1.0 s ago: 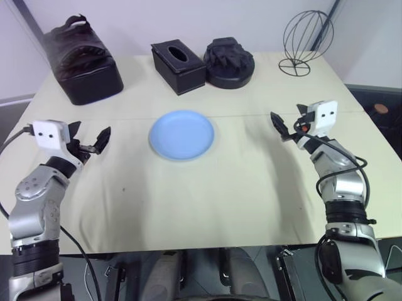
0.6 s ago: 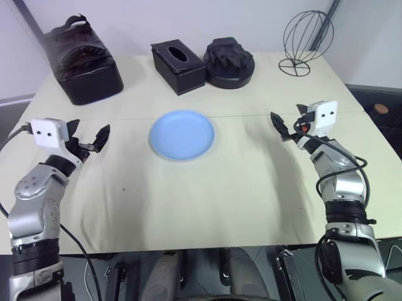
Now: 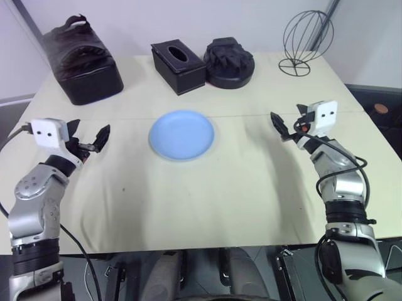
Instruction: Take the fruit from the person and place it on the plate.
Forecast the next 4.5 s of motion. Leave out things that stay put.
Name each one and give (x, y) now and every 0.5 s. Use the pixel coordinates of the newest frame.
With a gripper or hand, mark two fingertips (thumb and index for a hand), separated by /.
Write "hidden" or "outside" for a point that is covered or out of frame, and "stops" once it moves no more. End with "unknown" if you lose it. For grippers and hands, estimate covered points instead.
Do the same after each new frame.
green apple: hidden hidden hidden hidden (251, 69) (247, 69) (247, 70) (248, 72) (248, 73) (188, 122)
left gripper: (80, 119)/(109, 124) (80, 119)/(109, 124) (80, 119)/(109, 124) (83, 116)/(112, 123) (89, 111)/(118, 120) (131, 108)/(149, 129) (148, 107)/(163, 130) (148, 111)/(165, 133) (146, 113)/(163, 134) (129, 142)/(148, 159)
right gripper: (271, 112)/(296, 104) (271, 112)/(296, 104) (271, 112)/(296, 105) (271, 114)/(296, 106) (270, 114)/(296, 107) (265, 111)/(290, 99) (253, 81)/(275, 78) (241, 73)/(258, 75) (240, 73)/(255, 75) (180, 126)/(193, 118)
human hand: outside outside outside outside (250, 56)/(234, 66) (247, 54)/(228, 69) (254, 60)/(221, 68) (258, 65)/(220, 70) (259, 65)/(220, 71) (354, 106)/(359, 109)

